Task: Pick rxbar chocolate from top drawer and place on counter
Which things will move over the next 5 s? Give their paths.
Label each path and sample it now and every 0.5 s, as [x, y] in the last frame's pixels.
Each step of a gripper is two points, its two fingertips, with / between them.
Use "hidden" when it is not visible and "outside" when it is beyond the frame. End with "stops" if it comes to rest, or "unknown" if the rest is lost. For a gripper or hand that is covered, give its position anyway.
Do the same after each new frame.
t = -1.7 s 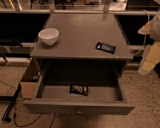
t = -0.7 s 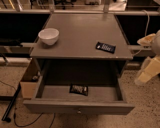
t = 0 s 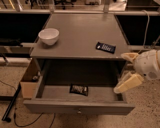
robot gripper with yellow fingers: [115, 91]/[122, 55] [104, 93]/[113, 60] [98, 96]/[108, 65] [95, 98]/[106, 70] [92, 101]/[104, 75] [89, 99]/[101, 75] [85, 98]/[97, 76] [84, 97]/[96, 75] [82, 95]/[93, 75] [80, 92]/[91, 73] [78, 94]/[89, 77]

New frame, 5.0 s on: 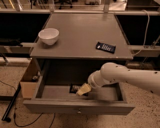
robot gripper with yellow fingers: [78, 94]/[89, 77] [78, 95]/[89, 77] [78, 98]/[88, 81] [77, 101]/[86, 86] [76, 100]/[86, 85] [74, 99]/[85, 83] [72, 100]/[83, 84] [72, 98]/[82, 85] [74, 92]/[79, 86] stops

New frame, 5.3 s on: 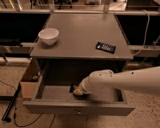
black rxbar chocolate bar: [79, 90] [82, 88] [85, 82] [84, 78] [81, 69] [77, 58] [76, 41] [77, 39] [79, 38] [80, 38] [82, 39]
robot gripper with yellow fingers: [74, 93]/[79, 86] [77, 90]/[81, 83] [79, 84]/[84, 78] [78, 81]/[82, 74] [74, 73]/[79, 65] [70, 62]/[75, 53] [69, 46]/[74, 37] [71, 43]/[76, 35] [73, 42]/[77, 34] [75, 42]/[79, 34] [76, 42]/[80, 34]

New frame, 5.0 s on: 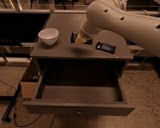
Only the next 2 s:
black rxbar chocolate bar: [82, 39] [84, 41] [84, 41] [84, 45] [84, 49]
robot gripper with yellow fingers: [76, 42]/[80, 34] [78, 45]/[82, 37] [78, 46]/[82, 38] [77, 50]/[84, 36] [76, 54]/[86, 34]

